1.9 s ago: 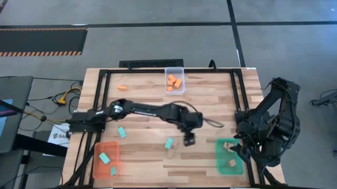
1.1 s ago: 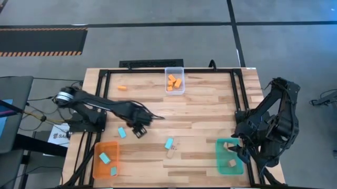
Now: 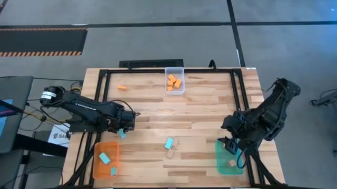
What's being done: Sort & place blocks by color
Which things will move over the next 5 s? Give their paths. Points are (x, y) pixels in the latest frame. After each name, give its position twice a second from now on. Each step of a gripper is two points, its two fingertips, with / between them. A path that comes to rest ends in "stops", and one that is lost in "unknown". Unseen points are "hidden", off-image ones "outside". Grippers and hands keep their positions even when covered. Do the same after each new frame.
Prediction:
teal block: (122, 132) (122, 132) (122, 133) (128, 128) (136, 123) (142, 127) (107, 150) (107, 151) hidden hidden (111, 149)
robot's left gripper: (117, 133)/(124, 133) (118, 132)/(125, 132) (119, 136)/(126, 134) (121, 135)/(124, 134) (138, 121)/(141, 121) (140, 134)/(142, 135) (102, 153)/(105, 155) (101, 154)/(107, 158) (116, 161)/(121, 165) (153, 124)/(157, 126) (134, 97)/(139, 102)
robot's right gripper: (218, 140)/(221, 128) (217, 140)/(221, 128) (217, 141)/(221, 128) (217, 141)/(220, 129) (215, 138)/(219, 126) (210, 135)/(214, 123) (208, 131)/(212, 119) (206, 131)/(210, 119) (206, 131)/(210, 119) (204, 131)/(207, 119) (202, 132)/(206, 121)

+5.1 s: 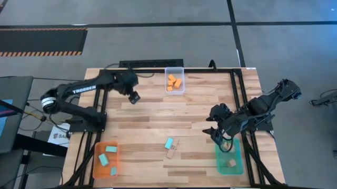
orange block: hidden hidden hidden hidden hidden (173, 70) (179, 76) stops
robot's left gripper: (132, 91)/(136, 97) (124, 83)/(124, 90) (124, 85)/(123, 91) (123, 87)/(123, 88) (146, 83)/(146, 83) (172, 70)/(172, 70) (173, 66)/(178, 69) (169, 84)/(171, 90) (163, 96)/(164, 103) (153, 119)/(154, 124) (151, 122)/(152, 128)
robot's right gripper: (202, 132)/(206, 120) (199, 128)/(204, 118) (199, 129)/(204, 118) (200, 129)/(205, 118) (201, 128)/(206, 117) (199, 123)/(204, 113) (199, 125)/(205, 115) (200, 125)/(204, 115) (189, 130)/(191, 117) (182, 150)/(177, 139) (179, 147)/(172, 138)

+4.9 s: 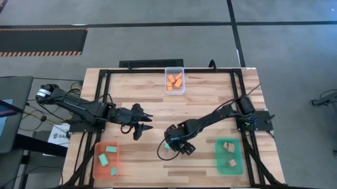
teal block: (169, 143) (164, 142) (165, 139) (148, 159) stops
long wooden block: (173, 148) (171, 148) (170, 148) (172, 145) (194, 140) hidden hidden hidden hidden hidden hidden
green plastic bin: (229, 156) (229, 156) (229, 156) (229, 156) (229, 156) (232, 157) (237, 157) stops
robot's left gripper: (152, 121)/(153, 127) (150, 123)/(151, 129) (149, 123)/(150, 129) (148, 122)/(149, 128) (148, 121)/(149, 127) (149, 119)/(150, 125) (151, 116)/(152, 122) (151, 116)/(152, 122) (151, 116)/(152, 122) (150, 116)/(152, 122) (146, 136)/(145, 141)
robot's right gripper: (181, 149)/(174, 140) (175, 145)/(169, 136) (173, 145)/(168, 136) (174, 142)/(173, 140) (206, 146)/(205, 144) (243, 153)/(243, 151) (248, 153)/(247, 151) (249, 151)/(248, 150) (237, 141)/(235, 140) (237, 153)/(231, 149) (232, 159)/(225, 150)

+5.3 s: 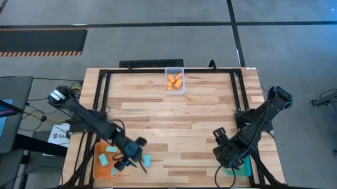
teal block: (147, 160) hidden hidden (147, 160) (146, 158) (144, 155) hidden hidden hidden hidden (112, 157)
robot's left gripper: (141, 159)/(137, 165) (148, 164)/(142, 168) (149, 158)/(142, 160) (150, 158)/(144, 159) (149, 158)/(143, 160) (145, 157)/(142, 159) (135, 146)/(133, 149) (109, 154)/(108, 158) (106, 155)/(104, 160) (113, 152)/(109, 161) (146, 127)/(145, 135)
robot's right gripper: (225, 154)/(219, 144) (223, 154)/(218, 144) (222, 154)/(217, 145) (219, 153)/(215, 143) (217, 153)/(213, 143) (217, 153)/(213, 143) (213, 152)/(210, 142) (206, 151)/(202, 142) (204, 150)/(201, 140) (202, 146)/(199, 137) (193, 136)/(192, 126)

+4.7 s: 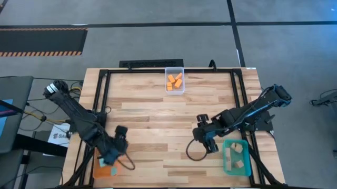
robot's left gripper: (127, 145)/(123, 154) (158, 117)/(157, 124) (152, 92)/(152, 93) (139, 94)/(139, 95) (133, 98)/(133, 98) (131, 100)/(131, 100) stops
robot's right gripper: (201, 143)/(198, 134) (185, 129)/(184, 120) (184, 100)/(184, 95) (199, 94)/(200, 93) (204, 100)/(204, 100) (207, 103)/(207, 103) stops

